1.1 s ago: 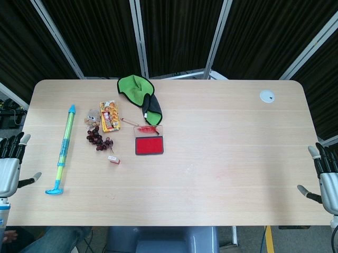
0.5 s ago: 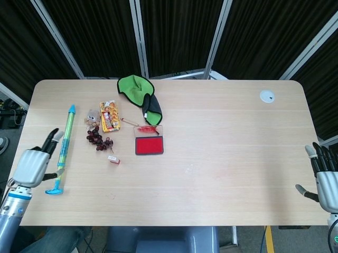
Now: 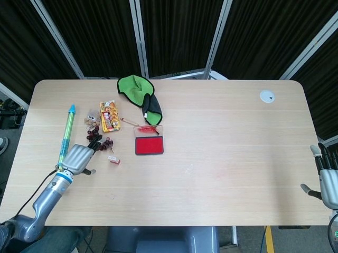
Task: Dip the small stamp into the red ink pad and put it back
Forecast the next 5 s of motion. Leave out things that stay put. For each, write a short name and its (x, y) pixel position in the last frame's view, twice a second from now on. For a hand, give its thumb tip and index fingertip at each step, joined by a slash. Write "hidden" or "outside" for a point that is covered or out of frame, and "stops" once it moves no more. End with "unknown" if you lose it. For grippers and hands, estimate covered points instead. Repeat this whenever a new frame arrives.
small white and red stamp: (114, 160) (114, 160) (114, 160) (114, 160) (114, 160) (116, 156) (125, 145) (137, 139) (143, 143) (146, 145) (146, 144)
left robot hand: (95, 171)/(102, 141) (103, 162)/(109, 145) (109, 162)/(113, 152) (112, 161)/(115, 154) (113, 161)/(116, 155) (116, 158)/(118, 151) (125, 147)/(127, 140) (137, 141)/(140, 134) (143, 146)/(146, 138) (146, 147)/(150, 140) (146, 146)/(149, 139)
right robot hand: (302, 185)/(312, 146) (301, 184)/(311, 146) (301, 184)/(311, 145) (301, 184)/(311, 145) (301, 184)/(311, 145) (301, 183)/(311, 145) (302, 183)/(314, 144) (306, 182)/(318, 144) (308, 182)/(321, 143) (309, 182)/(322, 143) (310, 182)/(324, 143)

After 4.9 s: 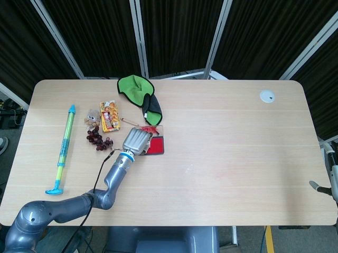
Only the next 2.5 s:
small white and red stamp: (146, 145) (143, 142) (126, 149) (123, 153) stops
left robot hand: (147, 147)/(150, 140) (144, 144)/(147, 137) (127, 151)/(130, 144) (123, 156)/(126, 148) (121, 157)/(127, 141) (118, 155)/(127, 130)

